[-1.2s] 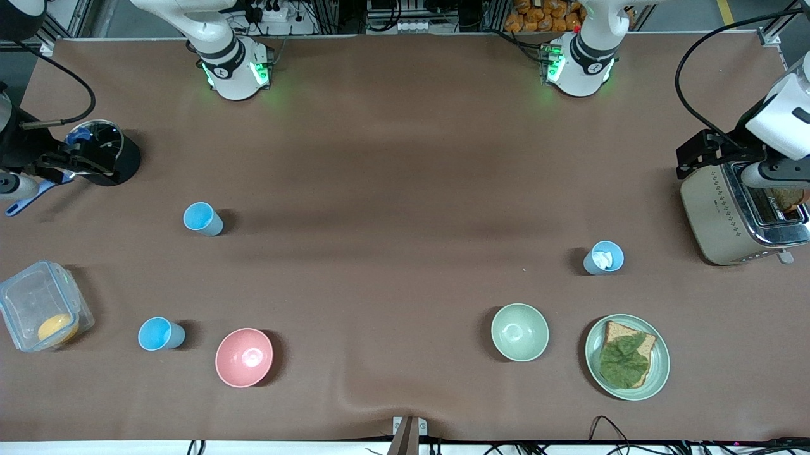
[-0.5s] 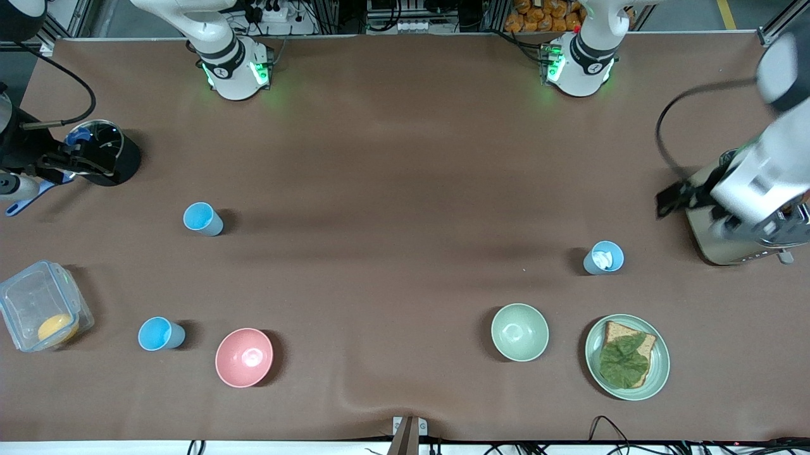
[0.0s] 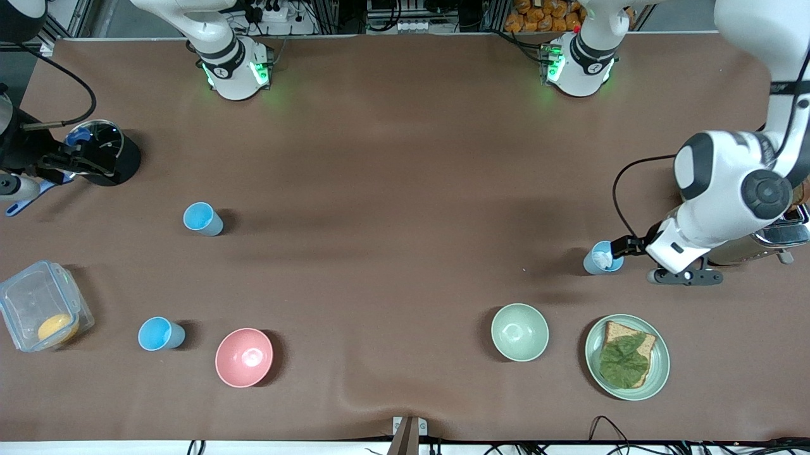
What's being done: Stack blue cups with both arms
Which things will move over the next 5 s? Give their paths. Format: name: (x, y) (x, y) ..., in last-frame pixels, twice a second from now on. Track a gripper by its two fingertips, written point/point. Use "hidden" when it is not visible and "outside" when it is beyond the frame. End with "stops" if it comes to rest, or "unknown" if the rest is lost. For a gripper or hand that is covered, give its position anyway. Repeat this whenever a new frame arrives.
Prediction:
pale blue cup with white contents: (604, 258) (604, 258) (592, 259) (546, 252) (450, 216) (397, 192) stops
empty blue cup: (202, 219) (202, 219) (202, 219) (202, 219) (202, 219) (202, 219) (202, 219) (202, 219) (202, 218) (201, 218) (215, 208)
robot's left gripper: (615, 256)/(654, 257) (605, 264)/(637, 265) (612, 264)/(617, 264) (564, 258)/(565, 258) (448, 207)/(450, 207) (406, 191)/(407, 191) (397, 199)/(418, 195) (461, 209)/(502, 195) (570, 225)/(618, 216) (650, 203)/(704, 201) (671, 186)/(726, 185)
robot's right gripper: (66, 181)/(118, 180) (67, 181)/(119, 180) (74, 184)/(125, 182) (75, 185)/(127, 183) (77, 201)/(124, 202) (135, 246)/(175, 246) (162, 230)/(197, 230) (167, 213)/(200, 214) (173, 215)/(202, 217) (189, 218)/(196, 219) (189, 210)/(191, 210)

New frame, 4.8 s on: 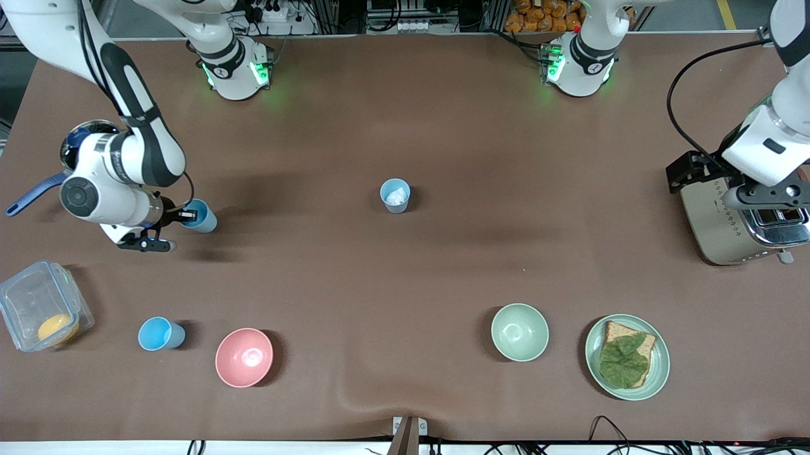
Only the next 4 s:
empty blue cup: (197, 216) (235, 198) (352, 166) (393, 177) (395, 182) (394, 187) stops
robot's right gripper: (189, 218)/(190, 218) (224, 199)/(226, 199) (341, 164)/(343, 165) (384, 174)/(385, 174) (384, 179)/(385, 180) (384, 177)/(390, 180) (344, 175)/(375, 190) (211, 184)/(253, 192) (87, 177)/(136, 179)

